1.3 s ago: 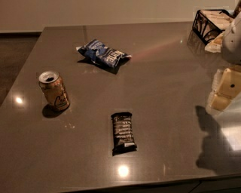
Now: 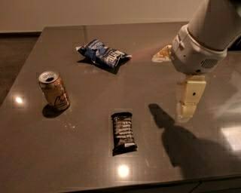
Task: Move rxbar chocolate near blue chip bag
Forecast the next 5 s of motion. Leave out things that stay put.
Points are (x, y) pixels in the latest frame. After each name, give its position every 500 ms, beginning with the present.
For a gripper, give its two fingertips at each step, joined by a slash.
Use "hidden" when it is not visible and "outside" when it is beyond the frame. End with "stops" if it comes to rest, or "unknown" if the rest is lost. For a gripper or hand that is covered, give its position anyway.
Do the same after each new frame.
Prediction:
black chocolate rxbar: (124, 133) (124, 133) (124, 133) (124, 133) (124, 133) (123, 131) (123, 123) (122, 115) (122, 104) (119, 86) (117, 74)
robot gripper: (153, 60)/(182, 120) (128, 76)/(170, 131) (111, 93)/(162, 141) (101, 107)/(156, 147) (96, 115)/(147, 148) (95, 119)/(139, 145) (102, 117)/(133, 136) (110, 115)/(126, 127) (113, 101)/(117, 106) (111, 83)/(113, 87) (109, 70)/(111, 74)

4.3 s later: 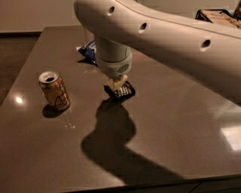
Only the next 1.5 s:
black chocolate rxbar: (119, 90) (118, 78) (119, 72) (121, 70)
robot gripper: (111, 87)/(114, 91) (110, 74)/(112, 78) (111, 68)/(113, 71) (114, 64)/(115, 68)

